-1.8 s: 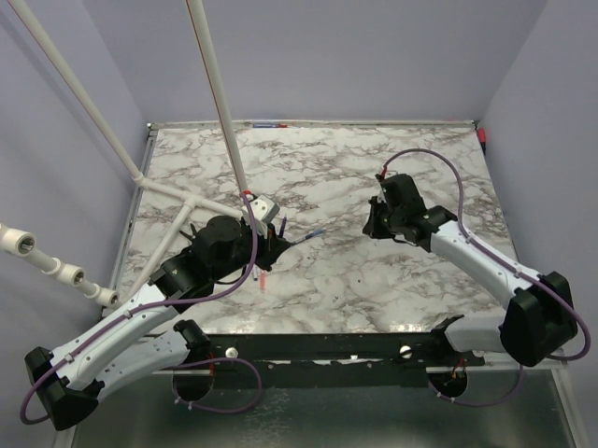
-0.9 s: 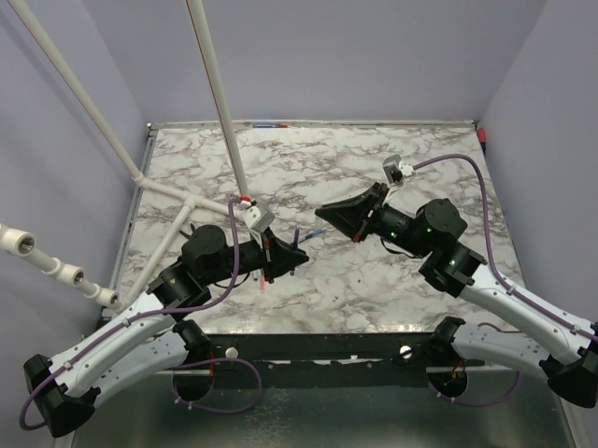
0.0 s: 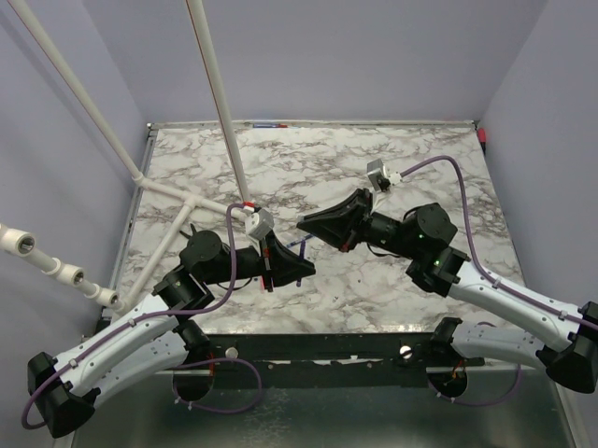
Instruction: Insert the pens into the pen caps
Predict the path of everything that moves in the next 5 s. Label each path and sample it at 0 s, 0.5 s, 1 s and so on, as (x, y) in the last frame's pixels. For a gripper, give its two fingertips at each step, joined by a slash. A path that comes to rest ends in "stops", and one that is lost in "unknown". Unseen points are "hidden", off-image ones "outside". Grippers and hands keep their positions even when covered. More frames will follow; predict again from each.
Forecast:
translucent purple pen cap: (300, 220) (302, 225) (300, 227) (300, 226) (300, 225) (299, 226) (297, 229) (298, 231) (298, 233) stops
robot's right gripper: (300, 220)/(300, 220) (302, 224)/(302, 223) (300, 226)/(300, 226) (300, 224)/(300, 224) (300, 223)/(300, 223) (299, 224)/(299, 224) (298, 227)/(298, 227) (299, 230)/(299, 230) (298, 232)/(298, 232) (299, 236)/(299, 235) (299, 237)/(299, 237)

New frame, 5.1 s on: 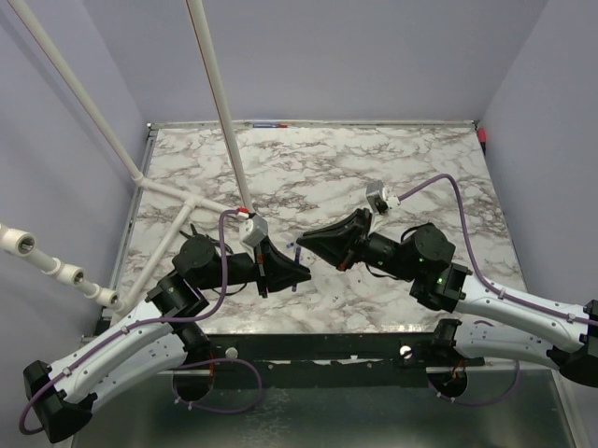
purple pen: (296, 268) (295, 267) (296, 266) (296, 266) (296, 266) (297, 268) (302, 272) (305, 273) (307, 273) (306, 275) (299, 271)
robot's right gripper: (299, 238)/(299, 237) (297, 250)/(300, 241) (302, 246)/(310, 230) (293, 234)/(299, 223) (290, 231)/(291, 230) (290, 234)/(290, 234) (299, 239)/(299, 239) (306, 242)/(306, 241) (309, 240)/(310, 240) (308, 243)/(309, 243) (310, 242)/(319, 235)

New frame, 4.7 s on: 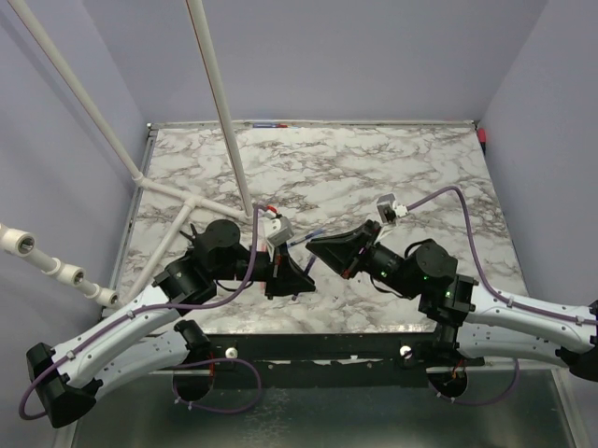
purple pen: (305, 277) (296, 269) (287, 260) (280, 265) (276, 269) stops
translucent purple pen cap: hidden hidden (292, 231) hidden hidden hidden hidden (283, 248) stops
robot's left gripper: (315, 283)/(315, 283) (311, 270)/(311, 270) (298, 263)/(299, 263) (285, 269)/(285, 269) (278, 273)/(278, 273) (275, 271)/(278, 272) (273, 269)/(281, 270) (286, 226)/(300, 230) (296, 220)/(311, 230) (304, 232)/(316, 242) (306, 235)/(314, 242)
robot's right gripper: (308, 243)/(309, 243) (315, 235)/(328, 227) (335, 232)/(353, 226) (340, 240)/(359, 235) (338, 249)/(357, 243) (342, 255)/(360, 248) (345, 256)/(363, 250) (349, 258)/(367, 252) (359, 256)/(377, 250) (360, 259)/(377, 253) (363, 260)/(380, 254)

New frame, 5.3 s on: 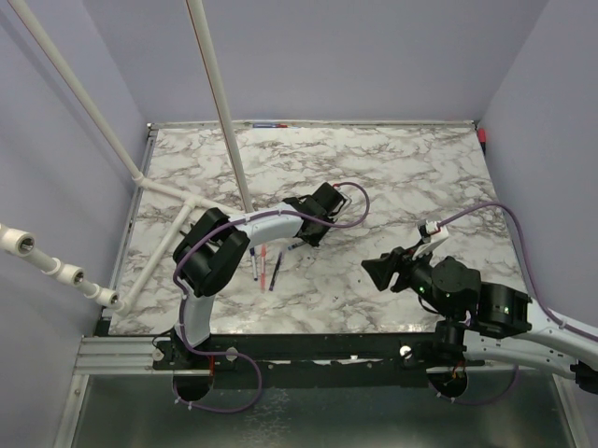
blue pen: (306, 240) (310, 242) (314, 245) (314, 243) (312, 243) (302, 251) stops
robot's left gripper: (309, 236)/(313, 240) (313, 239)/(313, 239) (320, 240)/(320, 240) (323, 237)/(323, 237) (318, 236)/(318, 236) (307, 242)/(307, 242) (302, 244)/(302, 244) (303, 243)/(303, 243) (303, 241)/(303, 241) (302, 237)/(307, 244) (307, 241)/(312, 248)
robot's right gripper: (363, 260)/(380, 254) (367, 260)/(383, 255) (371, 261)/(386, 255) (357, 258)/(373, 252) (332, 246)/(347, 238) (309, 226)/(323, 218) (296, 226)/(304, 219) (295, 225)/(300, 220) (296, 224)/(298, 222) stops

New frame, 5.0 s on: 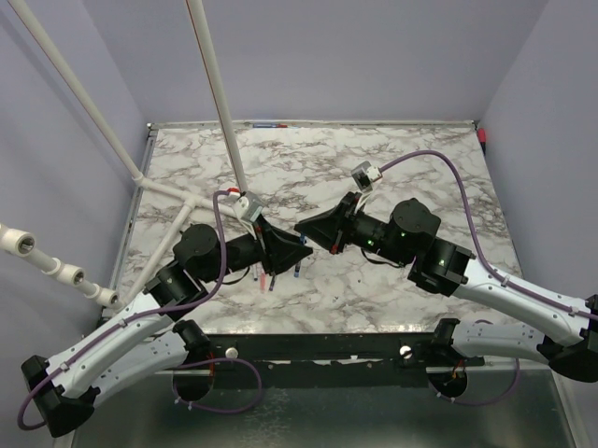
blue pen: (301, 254) (301, 254) (284, 245) (266, 237) (252, 230) (252, 230) (252, 230) (252, 230) (253, 230) (265, 234) (284, 241)
robot's left gripper: (307, 241)/(312, 248) (312, 249)/(312, 249) (301, 241)/(301, 241) (268, 227)/(269, 228) (259, 225)/(260, 226) (258, 225)/(259, 226) (258, 225)/(259, 225) (258, 225)/(259, 225) (259, 225)/(259, 225) (270, 231)/(270, 231) (294, 240)/(295, 240)
robot's right gripper: (297, 224)/(297, 224) (296, 225)/(296, 224) (297, 223)/(306, 216) (292, 226)/(306, 220) (278, 226)/(291, 218) (277, 233)/(286, 227) (281, 238)/(289, 233) (284, 237)/(288, 234) (300, 239)/(300, 239) (315, 239)/(315, 238) (322, 225)/(322, 225)

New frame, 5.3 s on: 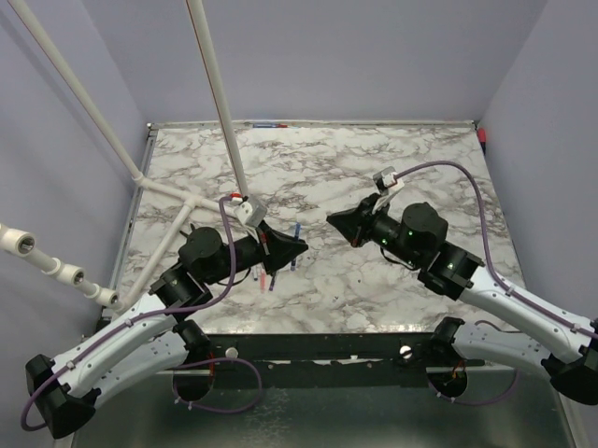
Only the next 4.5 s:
blue pen: (295, 246) (301, 254) (306, 260) (305, 261) (305, 262) (304, 263) (304, 265) (304, 265) (301, 263) (301, 258)
clear pen cap: (329, 216) (320, 214) (312, 214) (310, 219) (308, 224) (307, 229) (307, 233) (308, 235) (304, 234) (304, 229)
robot's left gripper: (307, 244)/(308, 245) (319, 259)/(319, 259) (318, 261)/(318, 261) (318, 261)/(318, 262) (317, 261)/(318, 262) (317, 262)/(317, 263) (316, 263)/(316, 264) (315, 263)/(316, 264) (314, 263)/(314, 263) (313, 257)/(313, 258)
robot's right gripper: (330, 215)/(330, 215) (324, 205)/(324, 205) (313, 213)/(313, 213) (310, 220)/(310, 220) (309, 222)/(309, 222) (307, 228)/(307, 228) (308, 234)/(308, 233) (309, 235)/(309, 235) (307, 248)/(309, 235) (314, 224)/(323, 210)

